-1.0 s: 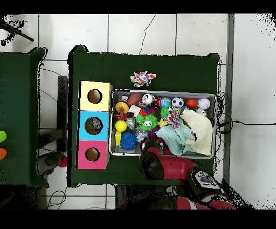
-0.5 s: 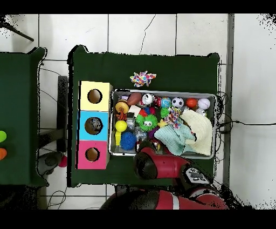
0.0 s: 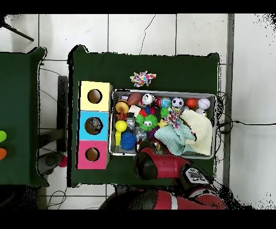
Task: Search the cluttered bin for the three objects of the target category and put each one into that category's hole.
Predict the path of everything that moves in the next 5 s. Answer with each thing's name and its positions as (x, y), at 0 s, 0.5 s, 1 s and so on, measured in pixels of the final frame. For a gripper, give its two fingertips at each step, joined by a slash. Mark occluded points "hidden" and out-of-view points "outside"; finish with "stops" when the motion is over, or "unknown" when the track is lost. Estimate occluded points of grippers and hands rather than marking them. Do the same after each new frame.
crumpled clear plastic: (141, 133) (141, 133) (141, 132) (138, 131) (135, 131) (134, 132) (135, 133) (136, 134) stops
gripper: (144, 138)/(152, 137) (146, 137)/(153, 136) (145, 135)/(153, 134) (141, 136)/(149, 136) (132, 137)/(140, 138) (129, 139)/(133, 139) (129, 138)/(129, 138) (130, 141)/(131, 141) (134, 139)/(142, 138) (137, 140)/(145, 139) (137, 140)/(145, 138)

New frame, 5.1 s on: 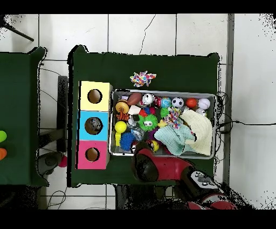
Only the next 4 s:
gripper: (137, 139)/(145, 138) (142, 133)/(150, 133) (144, 131)/(151, 131) (145, 128)/(153, 128) (140, 127)/(147, 127) (138, 130)/(138, 130) (133, 130)/(135, 129) (127, 134)/(135, 132) (132, 140)/(140, 139)

